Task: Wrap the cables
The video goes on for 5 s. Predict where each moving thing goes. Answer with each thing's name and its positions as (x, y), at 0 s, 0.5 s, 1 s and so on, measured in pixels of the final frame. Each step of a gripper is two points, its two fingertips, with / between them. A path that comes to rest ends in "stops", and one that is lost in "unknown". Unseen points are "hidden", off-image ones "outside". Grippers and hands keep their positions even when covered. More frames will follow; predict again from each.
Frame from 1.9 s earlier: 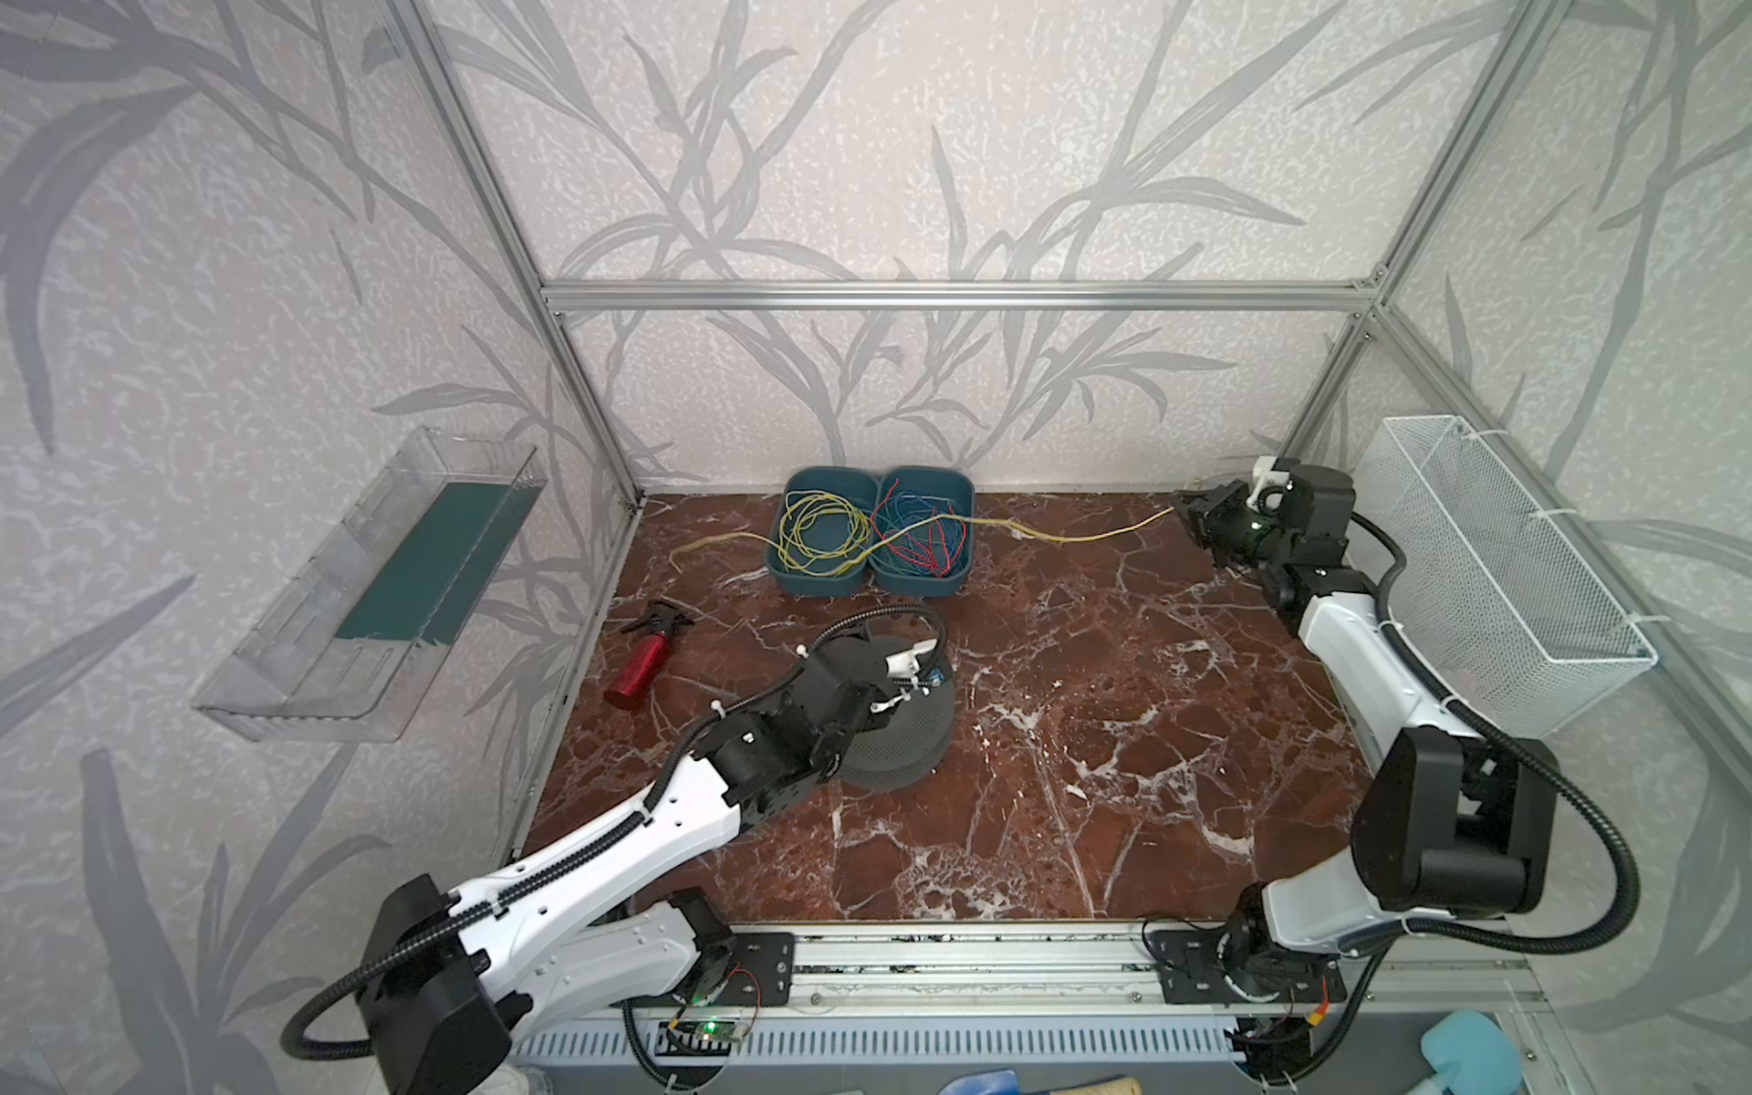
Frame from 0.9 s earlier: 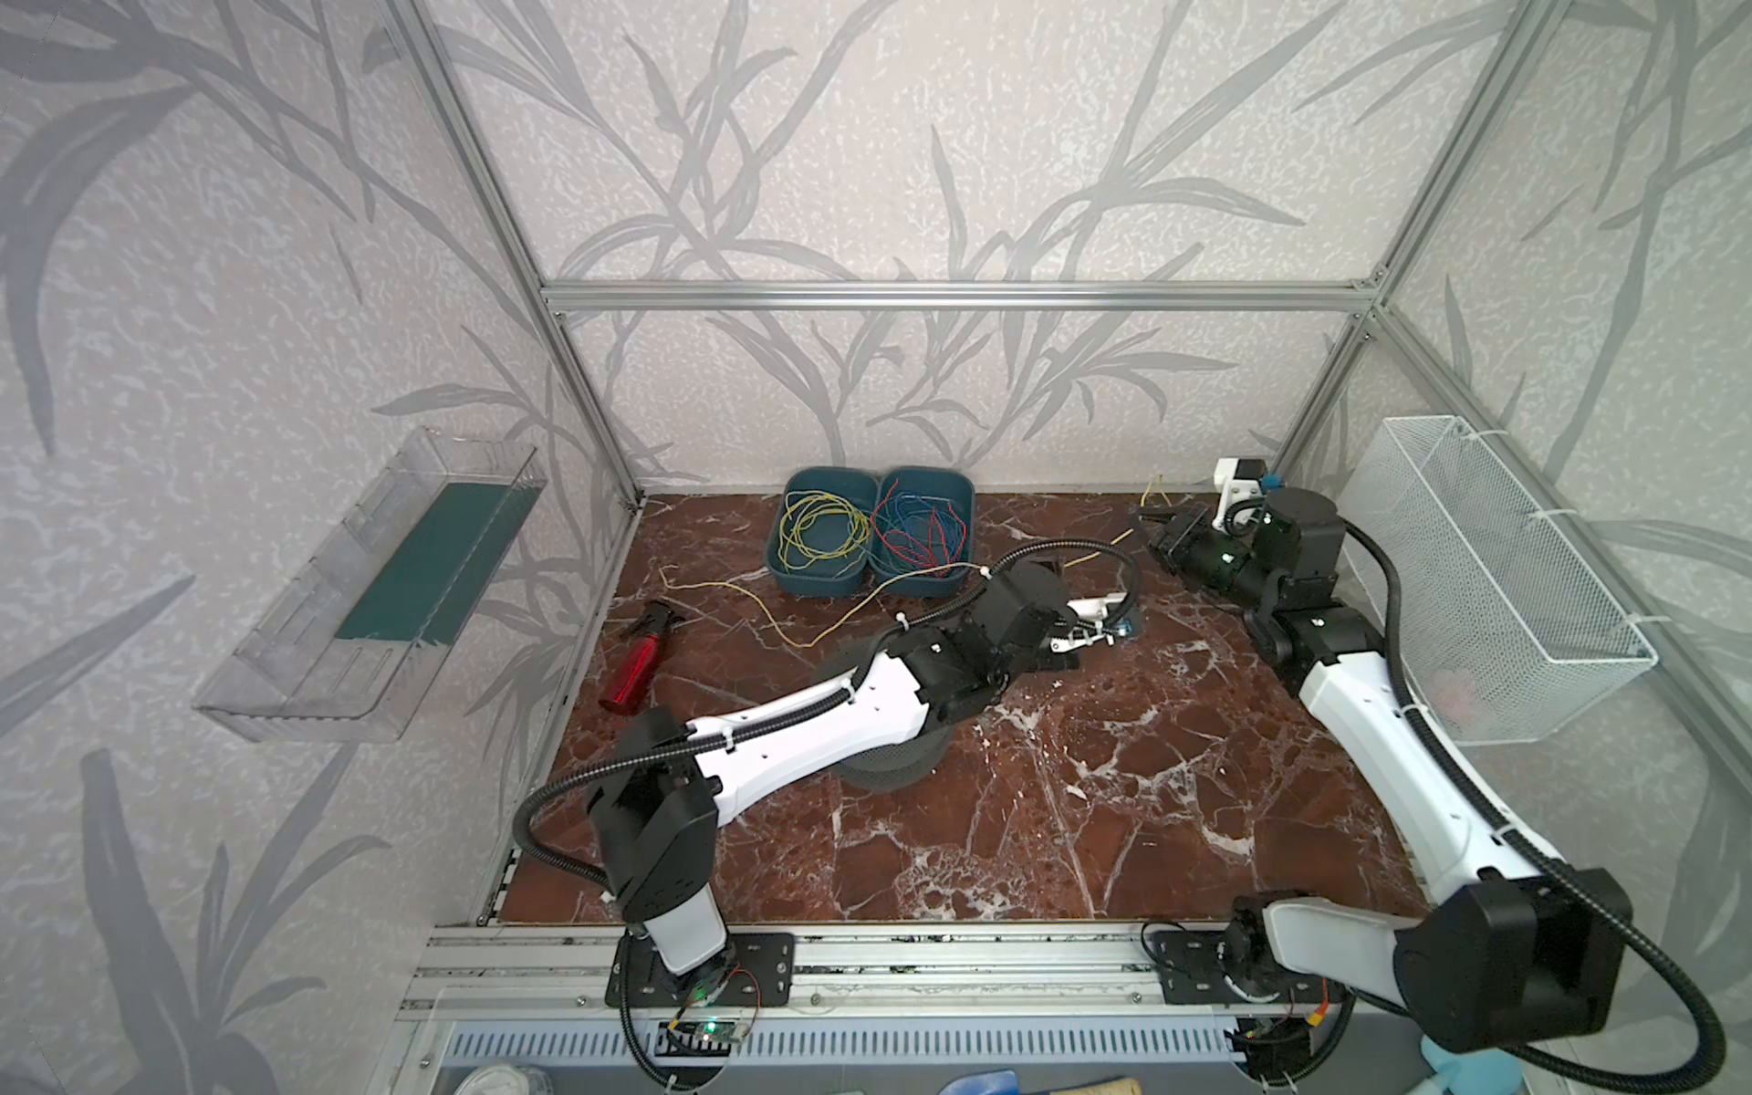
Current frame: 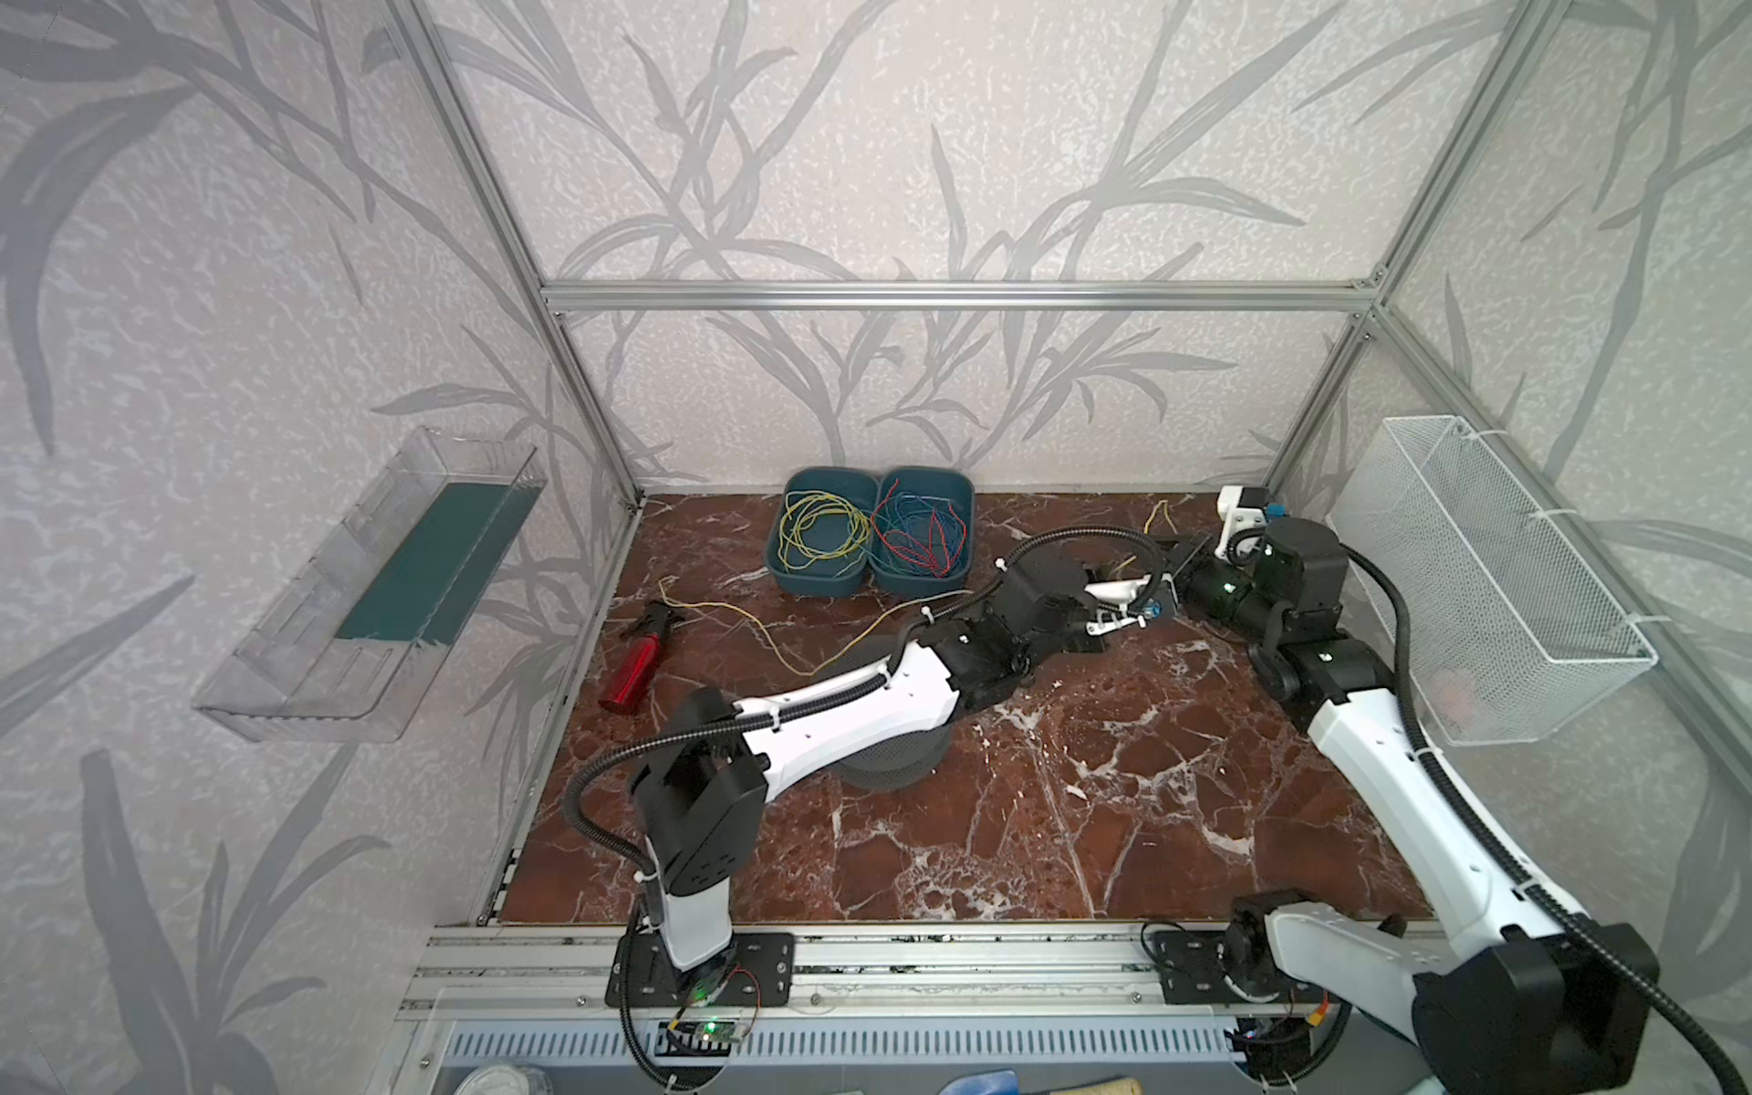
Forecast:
yellow cable: (920, 600) (931, 553) (964, 545) (927, 543) (903, 542) (903, 542) (903, 542) (903, 542) (903, 542) (906, 542) (917, 535)
robot's left gripper: (1109, 562)/(1114, 582) (1121, 564)/(1121, 564) (1143, 566)/(1143, 567) (1048, 543)/(1048, 543) (1048, 542)/(1048, 542) (1052, 548)/(1052, 548) (1053, 549)/(1053, 549) (1055, 546)/(1055, 547) (1055, 546)/(1055, 546) (1055, 543)/(1055, 543) (1033, 533)/(1033, 533)
robot's right gripper: (1130, 540)/(1131, 541) (1134, 546)/(1135, 547) (1161, 553)/(1182, 575) (1209, 582)/(1228, 599) (1179, 570)/(1193, 595) (1159, 552)/(1167, 577) (1152, 573)/(1152, 574) (1154, 570)/(1162, 592) (1151, 571)/(1154, 586) (1151, 574)/(1151, 576) (1182, 608)/(1183, 609)

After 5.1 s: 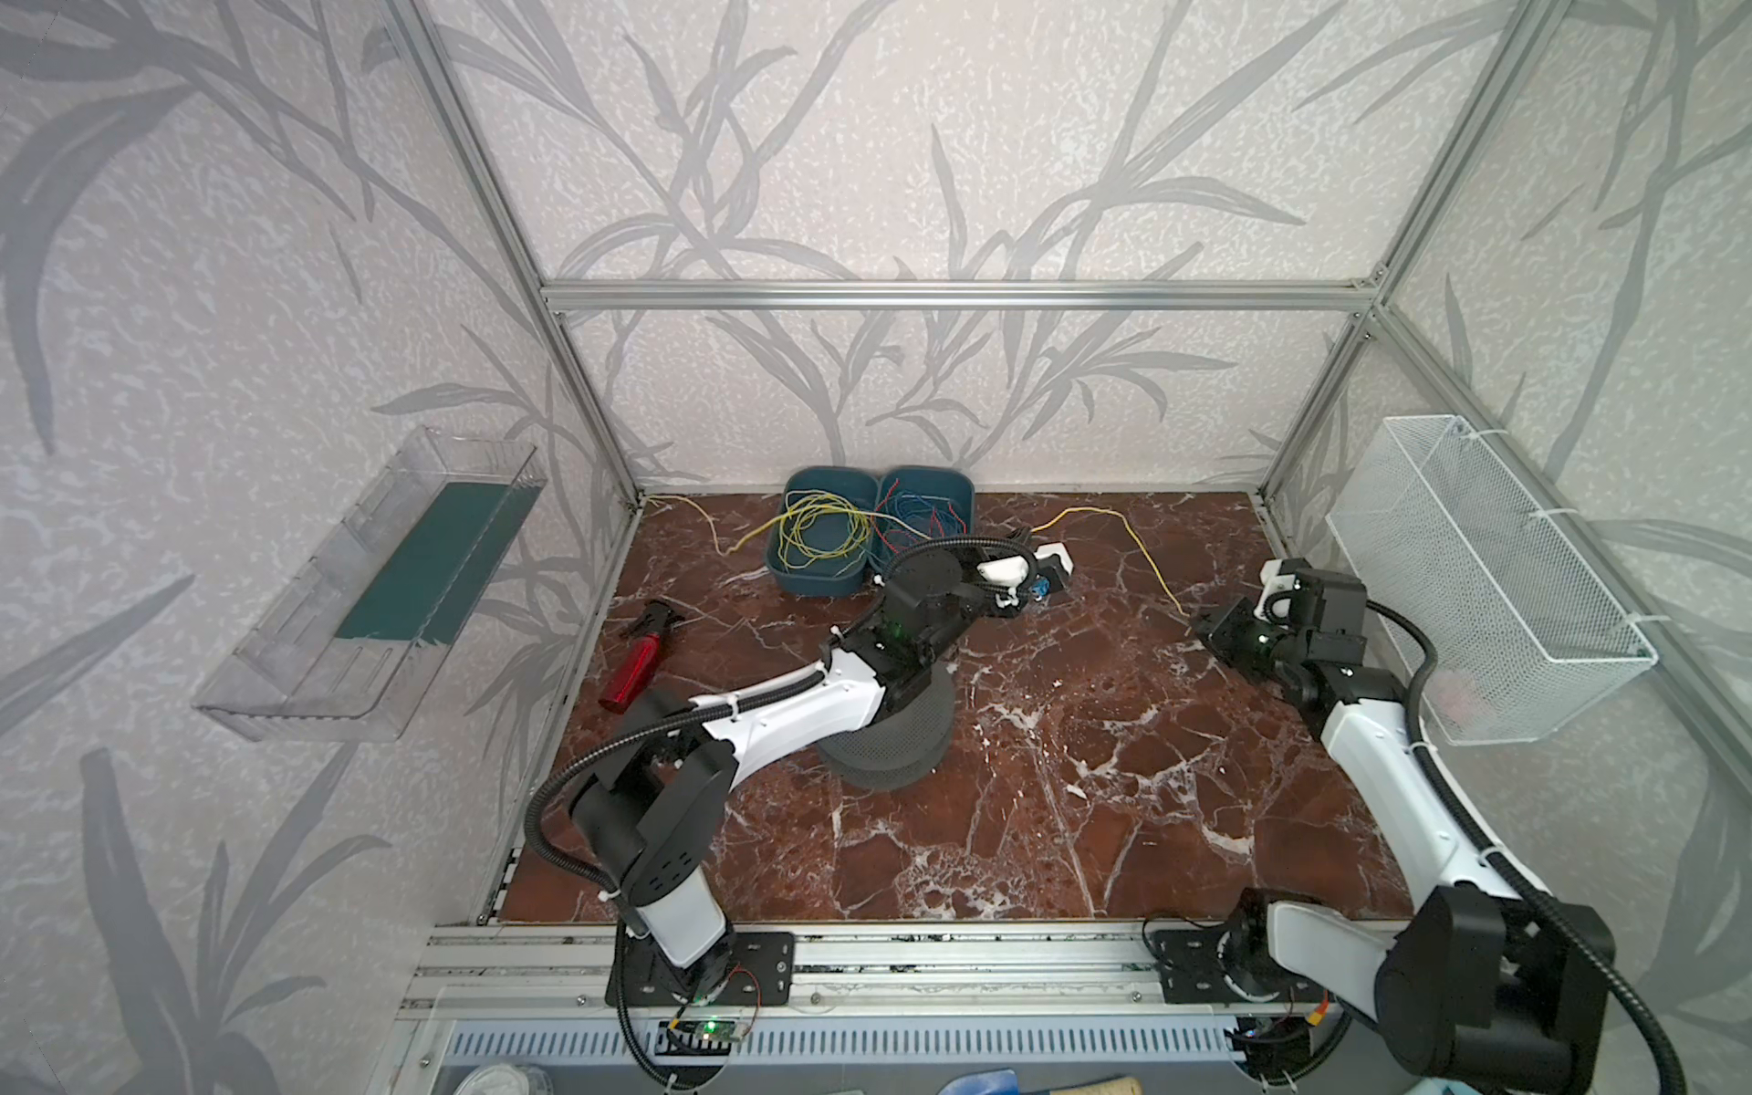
robot's left gripper: (1025, 529)/(1025, 530) (1009, 511)/(1009, 511) (1024, 505)/(1024, 505) (1040, 520)/(1040, 520) (1048, 539)/(1048, 539) (1045, 537)/(1045, 537) (1045, 533)/(1045, 534) (1046, 528)/(1046, 528) (1053, 531)/(1053, 531) (1066, 539)/(1066, 540) (1076, 550)/(1076, 550)
robot's right gripper: (1195, 618)/(1196, 619) (1215, 639)/(1219, 642) (1177, 552)/(1192, 585) (1136, 485)/(1130, 531) (1132, 462)/(1118, 510) (1120, 521)/(1107, 560) (1106, 533)/(1095, 568) (1150, 547)/(1161, 587) (1151, 563)/(1170, 597) (1095, 538)/(1120, 563) (1087, 527)/(1088, 529)

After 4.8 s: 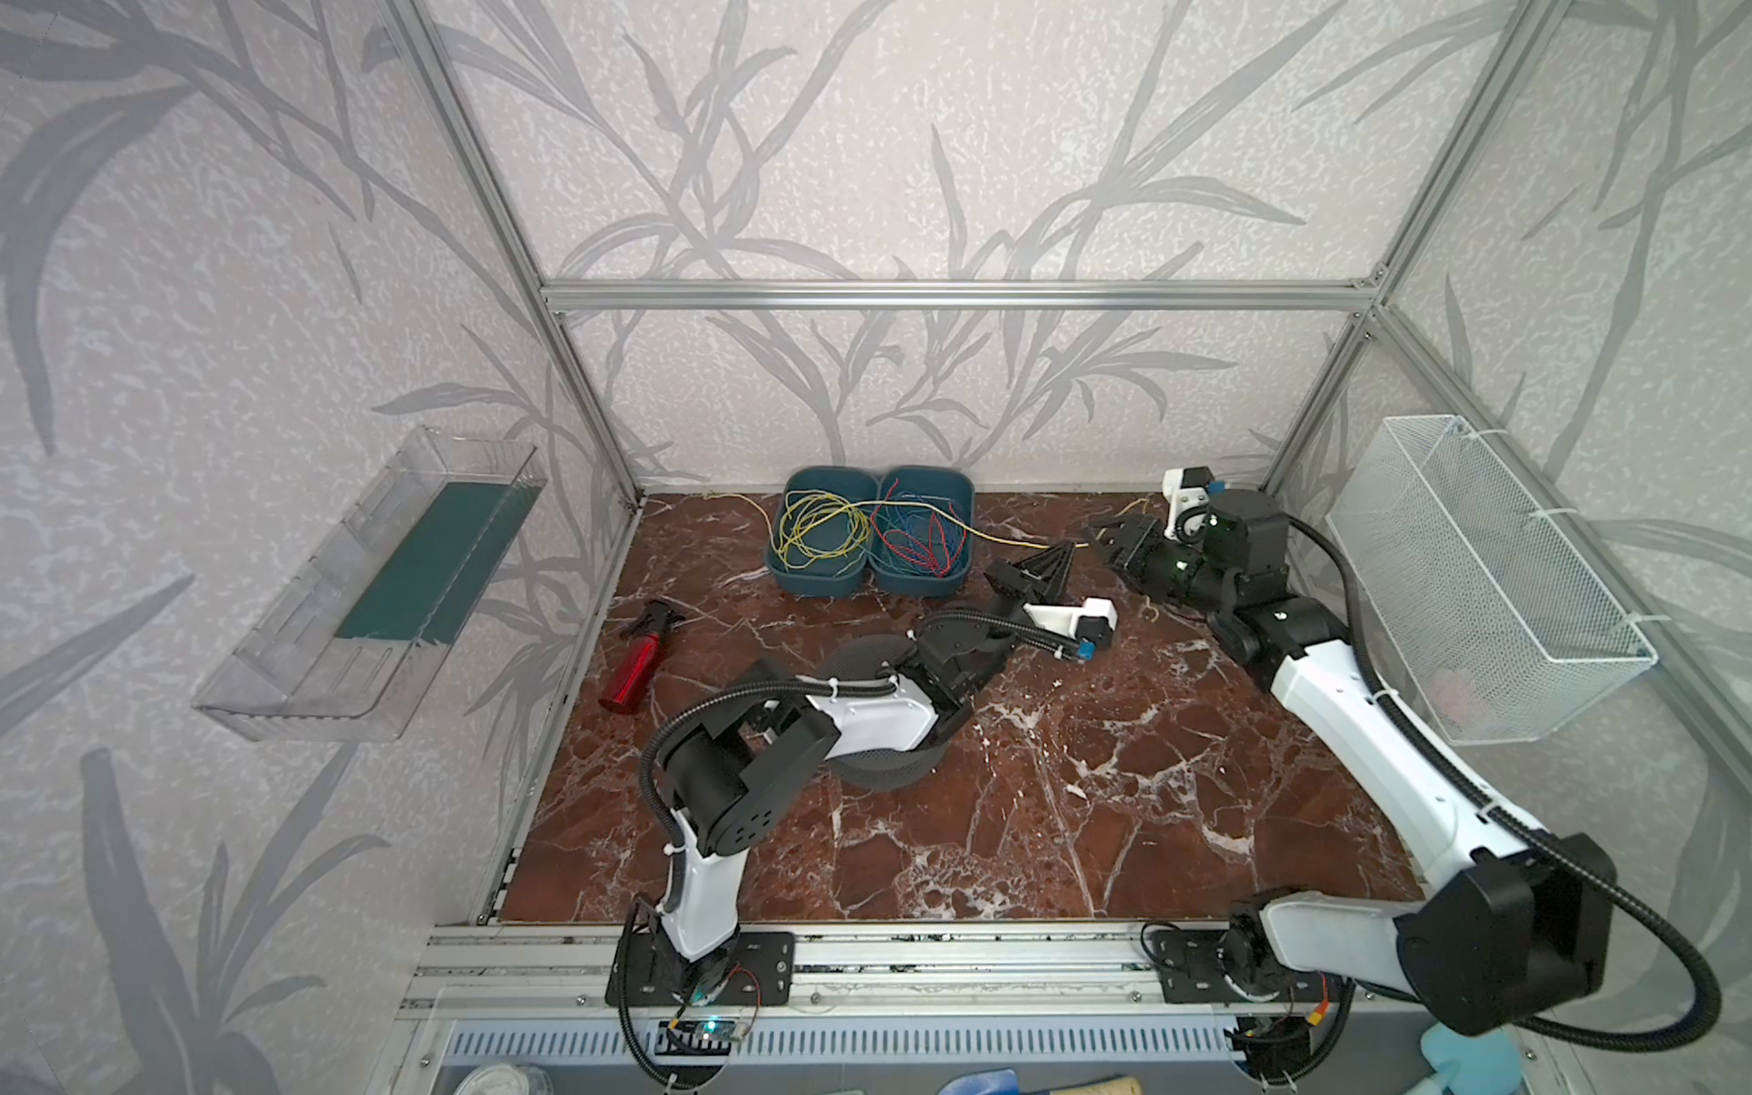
yellow cable: (920, 506) (969, 509) (988, 509) (986, 524) (985, 536) (985, 545) stops
robot's left gripper: (1074, 547)/(1074, 547) (1069, 539)/(1075, 551) (1004, 504)/(1022, 527) (821, 430)/(864, 439) (753, 494)/(774, 477) (777, 500)/(790, 476) (779, 507)/(790, 485) (781, 512)/(791, 488) (790, 514)/(798, 494) (797, 504)/(797, 503) (789, 468)/(789, 468)
robot's right gripper: (1082, 527)/(1094, 540) (1155, 519)/(1156, 521) (1190, 542)/(1191, 544) (1170, 557)/(1171, 558) (1164, 565)/(1165, 566) stops

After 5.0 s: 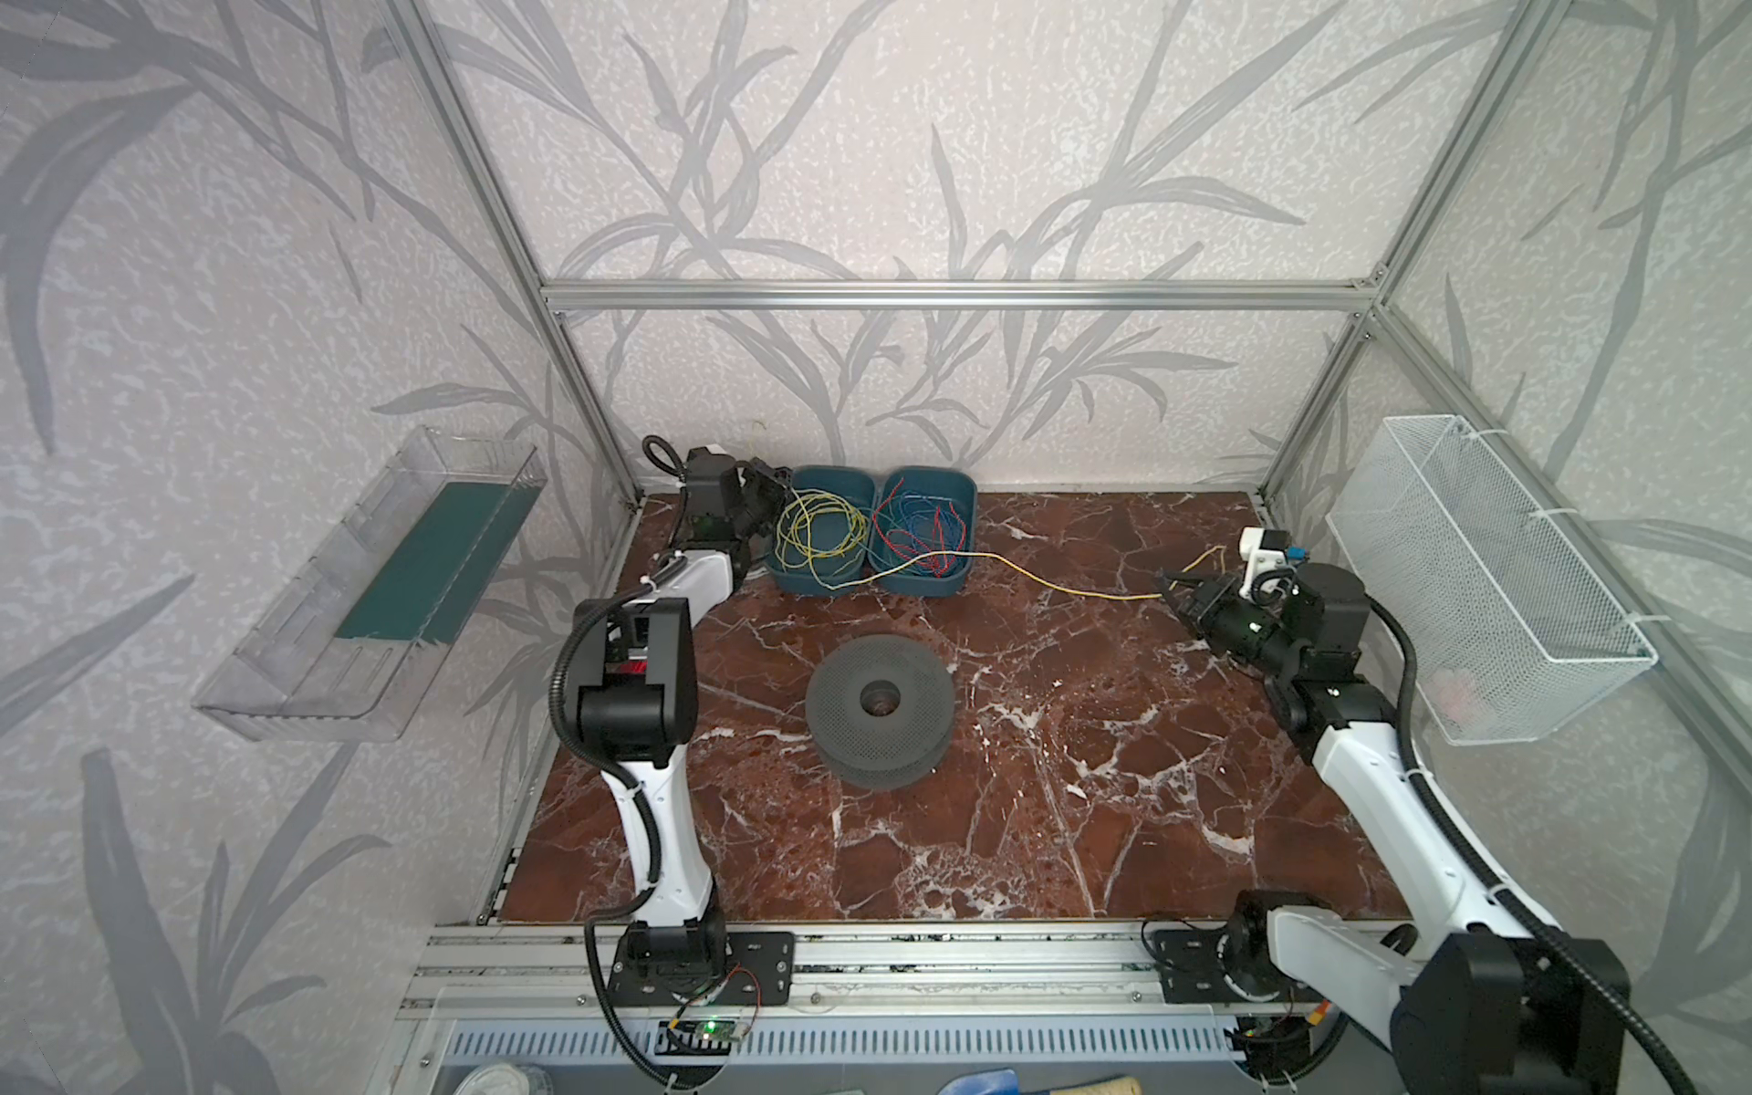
yellow cable: (985, 553) (968, 600) (951, 647) (941, 676) (947, 668) (973, 683) (1038, 710) (1035, 712) (1032, 712) (1053, 714) (1057, 734)
robot's left gripper: (790, 470)/(790, 470) (847, 445)/(848, 445) (887, 457)/(888, 457) (894, 453)/(894, 453) (897, 451)/(897, 451) (919, 486)/(919, 486) (981, 541)/(981, 541) (971, 535)/(972, 535) (972, 536)/(972, 536) (958, 541)/(982, 552) (812, 570)/(852, 567)
robot's right gripper: (1156, 576)/(1157, 577) (1154, 568)/(1174, 599) (1156, 599)/(1188, 631) (1142, 601)/(1183, 632) (1145, 648)/(1203, 673) (1122, 589)/(1156, 593) (966, 471)/(991, 469) (960, 471)/(971, 471) (966, 472)/(968, 472) (966, 482)/(967, 482) (976, 509)/(977, 508)

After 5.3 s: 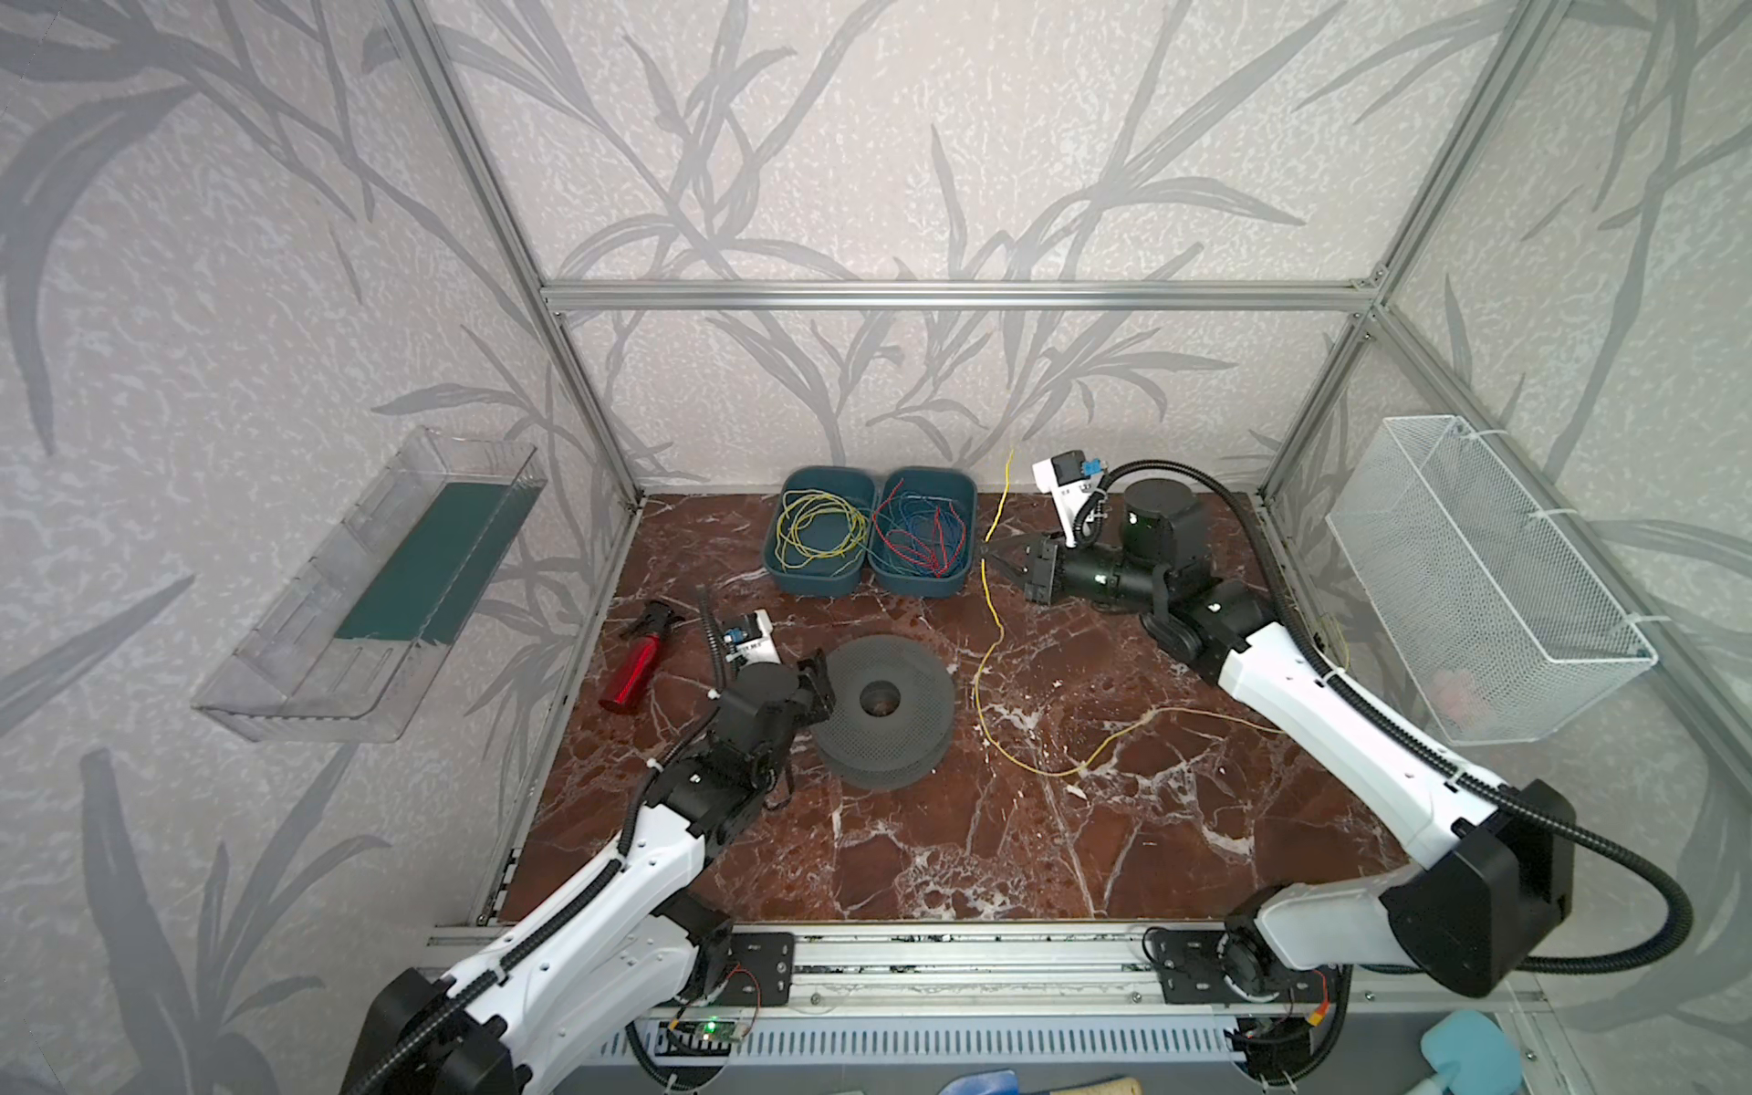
yellow cable: (1062, 766) (1087, 777) (1089, 782) (1089, 782) (1087, 780) (1087, 781) (1088, 784) stops
dark gray spool: (879, 712) (879, 712) (879, 712) (882, 709) (884, 709) (888, 700) (857, 677) (826, 655) stops
robot's left gripper: (785, 664)/(821, 653) (792, 717)/(820, 699) (807, 739)/(829, 716) (821, 729)/(832, 718) (824, 727)/(834, 716) (832, 708)/(836, 705) (813, 656)/(814, 656) (824, 632)/(825, 632) (856, 628)/(857, 628) stops
robot's right gripper: (980, 550)/(982, 550) (990, 573)/(991, 573) (989, 578)/(989, 577) (985, 583)/(986, 582) (974, 575)/(975, 575) (974, 577)/(975, 577) stops

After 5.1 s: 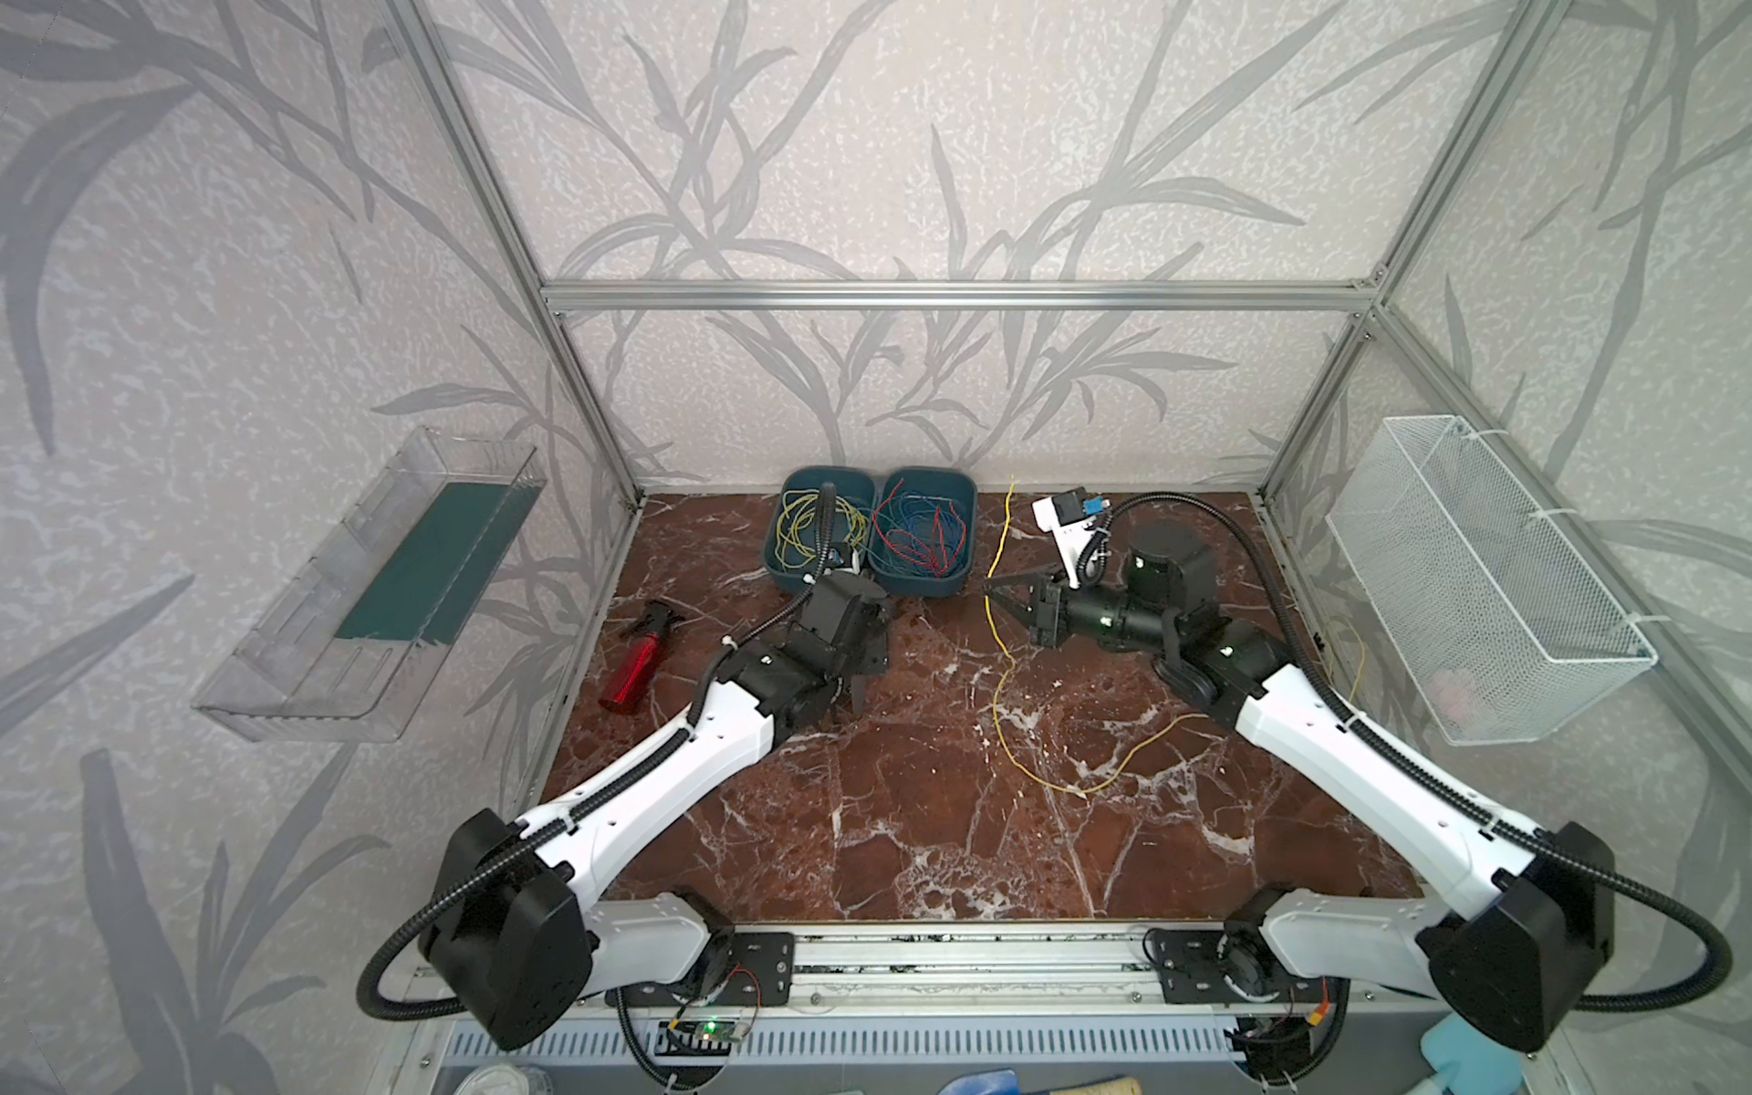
yellow cable: (1100, 786) (1100, 786) (1098, 795) (1090, 801) (1095, 786) (1106, 715) (1113, 672) (1114, 641) (1105, 617) (1099, 587) (1095, 580)
robot's left gripper: (853, 623)/(867, 623) (852, 601)/(874, 602) (943, 514)/(972, 522) (979, 536)/(980, 536) (938, 524)/(938, 524) (904, 487)/(904, 487) (882, 498)/(882, 498) (875, 499)/(875, 499) (873, 504)/(873, 505) stops
robot's right gripper: (983, 587)/(985, 586) (982, 589)/(983, 589) (950, 611)/(951, 611) (941, 615)/(943, 614) (939, 621)/(955, 612) (980, 603)/(1006, 613) (951, 563)/(952, 604) (934, 570)/(933, 579) (926, 557)/(923, 570) (911, 556)/(910, 564) (908, 554)/(908, 556)

